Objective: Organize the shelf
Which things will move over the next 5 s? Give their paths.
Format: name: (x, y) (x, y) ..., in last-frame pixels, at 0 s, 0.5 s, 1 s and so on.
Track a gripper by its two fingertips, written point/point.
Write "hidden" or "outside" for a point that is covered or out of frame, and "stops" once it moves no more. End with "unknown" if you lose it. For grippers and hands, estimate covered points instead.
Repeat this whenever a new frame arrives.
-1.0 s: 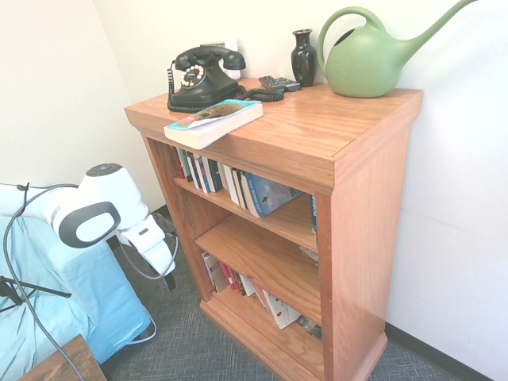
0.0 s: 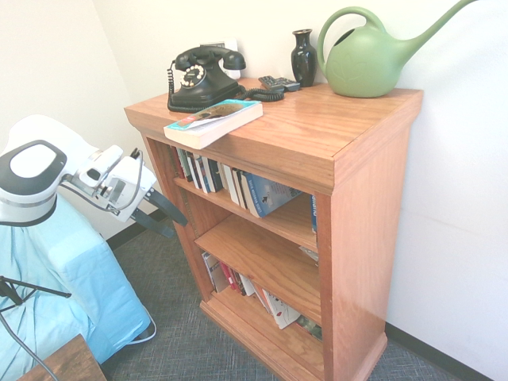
turquoise paperback book: (214, 122) (214, 122) (214, 122) (214, 122) (214, 122) (214, 122) (215, 121) (214, 120) (191, 113) (160, 143) (155, 195)
gripper: (183, 220)/(171, 231) (163, 154)/(165, 183) (160, 131)/(163, 163) (185, 117)/(186, 147) (202, 115)/(200, 145) (201, 112)/(200, 142) (202, 118)/(201, 136) (201, 121)/(200, 127) (177, 111)/(176, 116) (141, 149)/(141, 152) (141, 205)/(140, 206)

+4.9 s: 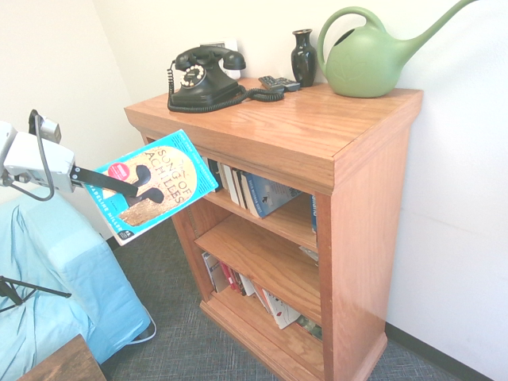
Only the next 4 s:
turquoise paperback book: (149, 187) (179, 231) (210, 231) (237, 230) (254, 225) (255, 212) (260, 206) (263, 205) (265, 203)
gripper: (136, 195)/(135, 196) (166, 236)/(164, 235) (201, 243)/(198, 242) (223, 233)/(220, 233) (242, 230)/(238, 230) (244, 214)/(240, 213) (251, 206)/(248, 205) (258, 201)/(254, 200) (257, 201)/(254, 200)

